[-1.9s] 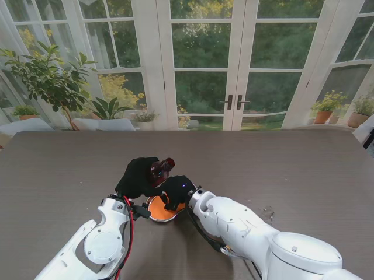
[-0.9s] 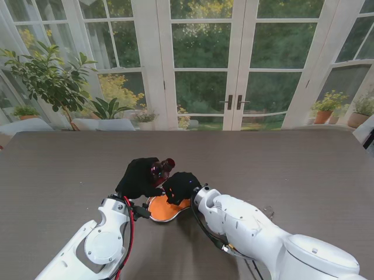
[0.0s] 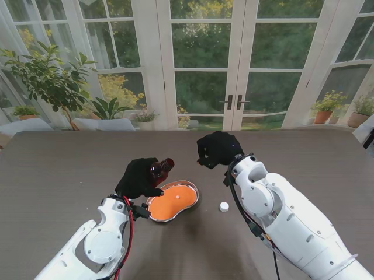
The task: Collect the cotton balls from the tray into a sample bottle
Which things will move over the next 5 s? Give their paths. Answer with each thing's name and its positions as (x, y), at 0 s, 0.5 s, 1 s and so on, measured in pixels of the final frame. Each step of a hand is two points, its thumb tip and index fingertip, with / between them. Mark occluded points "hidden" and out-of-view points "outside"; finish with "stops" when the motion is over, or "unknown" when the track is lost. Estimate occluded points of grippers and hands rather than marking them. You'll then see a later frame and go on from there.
amber sample bottle: (160, 173) (166, 174) (171, 173) (172, 171) (174, 170) (174, 170) (174, 170) (174, 168) stops
small white cotton ball: (198, 162) (197, 150) (191, 153) (186, 159) hidden hidden hidden hidden hidden hidden hidden
left black-gloved robot hand: (162, 193)/(156, 160) (168, 195)/(163, 162) (171, 194)/(168, 160) (173, 191)/(170, 158) (175, 191)/(172, 157) (176, 191)/(172, 157) (176, 190)/(172, 157) (176, 189)/(172, 156) stops
right black-gloved robot hand: (199, 162)/(200, 157) (198, 152)/(200, 146) (191, 156)/(193, 150) (186, 162)/(189, 156) (186, 164)/(188, 158) (183, 165)/(186, 160) (183, 162)/(185, 158) (183, 160)/(184, 157) (182, 161)/(183, 156) (185, 159)/(183, 155) (186, 160)/(184, 155)

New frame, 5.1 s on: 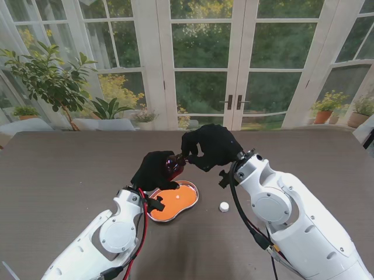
amber sample bottle: (174, 166) (173, 165) (173, 165) (173, 165) (173, 165) (169, 165) (162, 166) (159, 167) stops
left black-gloved robot hand: (178, 187)/(172, 153) (177, 186)/(172, 153) (177, 185)/(171, 153) (177, 185)/(171, 153) (177, 185)/(171, 152) (173, 186)/(167, 153) (166, 187)/(160, 153) (163, 187)/(156, 154) stops
right black-gloved robot hand: (186, 160)/(185, 155) (185, 160)/(184, 155) (184, 161)/(183, 154) (187, 161)/(185, 151) (189, 162)/(186, 149) (189, 162)/(187, 149) (187, 162)/(188, 151) (183, 177)/(181, 168) (178, 192)/(175, 183) (177, 198)/(174, 191) (177, 199)/(174, 191)

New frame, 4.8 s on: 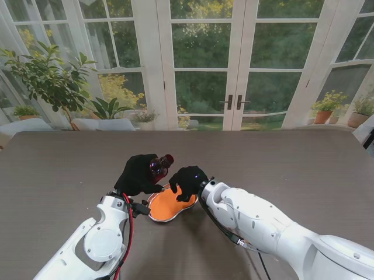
amber sample bottle: (159, 169) (160, 169) (161, 169) (161, 170) (161, 170) (161, 170) (161, 170) (162, 171) (161, 171) (162, 173) (166, 172)
small white cotton ball: hidden hidden hidden hidden hidden hidden hidden hidden hidden (194, 148) (187, 152)
left black-gloved robot hand: (162, 189)/(155, 156) (162, 190)/(156, 157) (164, 190)/(157, 157) (164, 190)/(158, 157) (164, 191)/(158, 158) (164, 191)/(158, 158) (164, 192)/(158, 159) (165, 192)/(159, 159) (164, 192)/(158, 160) (164, 194)/(160, 161) (168, 193)/(163, 160)
right black-gloved robot hand: (178, 199)/(175, 192) (176, 198)/(173, 191) (178, 199)/(175, 192) (178, 200)/(177, 193) (178, 200)/(177, 194) (177, 200)/(177, 195) (177, 198)/(176, 193) (176, 193)/(176, 188) (191, 173)/(192, 168) (195, 150)/(198, 145) (186, 154)/(190, 148)

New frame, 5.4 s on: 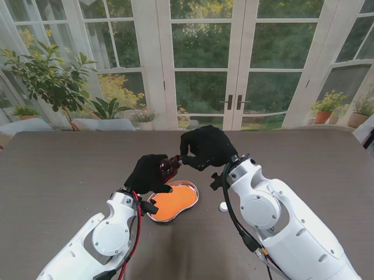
right black-gloved robot hand: (181, 161)/(183, 155) (178, 161)/(181, 155) (178, 160)/(181, 154) (177, 160)/(181, 154) (176, 160)/(180, 154) (176, 159)/(180, 153) (176, 158)/(179, 152) (176, 160)/(180, 152) (176, 157)/(180, 150) (181, 153)/(184, 147) (198, 164)/(197, 154)

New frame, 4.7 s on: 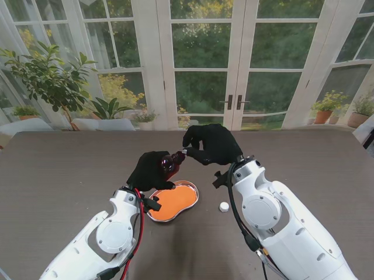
amber sample bottle: (171, 166) (170, 170) (169, 172) stops
left black-gloved robot hand: (174, 187)/(168, 153) (172, 191)/(167, 157) (171, 193)/(166, 159) stops
right black-gloved robot hand: (184, 152)/(185, 145) (205, 171)/(204, 158) (218, 194)/(212, 179) (223, 206)/(215, 192) (224, 210)/(216, 197) (225, 210)/(219, 198) (227, 211)/(222, 200) stops

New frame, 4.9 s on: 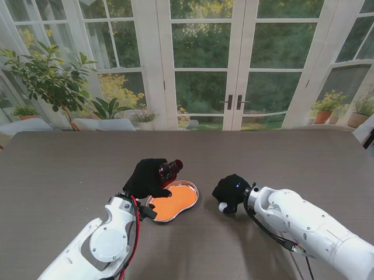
amber sample bottle: (168, 174) (168, 174) (167, 174) (167, 174) (168, 177) (171, 180) (176, 177) stops
white bottle cap: (223, 207) (223, 207) (223, 208) (222, 206) (219, 188) (212, 165) (200, 162) (192, 166) (190, 168) (188, 169) (187, 171)
left black-gloved robot hand: (170, 195)/(165, 161) (169, 195)/(165, 161) (169, 195)/(165, 161) (169, 195)/(165, 162) (169, 199)/(166, 165) (170, 202)/(169, 169) (175, 199)/(173, 166) stops
right black-gloved robot hand: (225, 211)/(221, 201) (223, 211)/(220, 201) (224, 212)/(221, 202) (223, 210)/(221, 200) (220, 192)/(220, 182) (212, 170)/(215, 159) (201, 168)/(203, 156) (194, 172)/(196, 160) (192, 173)/(194, 162) (190, 175)/(192, 163) (188, 176)/(191, 164)

